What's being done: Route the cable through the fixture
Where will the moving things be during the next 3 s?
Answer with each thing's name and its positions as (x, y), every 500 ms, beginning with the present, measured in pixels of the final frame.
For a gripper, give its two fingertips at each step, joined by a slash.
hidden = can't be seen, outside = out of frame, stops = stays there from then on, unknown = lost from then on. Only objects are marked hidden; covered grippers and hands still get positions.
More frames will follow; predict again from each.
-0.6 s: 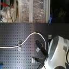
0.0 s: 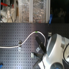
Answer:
white cable with green band: (36, 32) (35, 30) (34, 28) (33, 27) (32, 26) (31, 25) (31, 25)
robot gripper: (44, 49)/(46, 49) (42, 46)/(44, 47) (40, 44)/(42, 45) (38, 42)/(39, 43) (36, 40)/(38, 41) (36, 40)/(38, 40) (36, 39)/(37, 40)

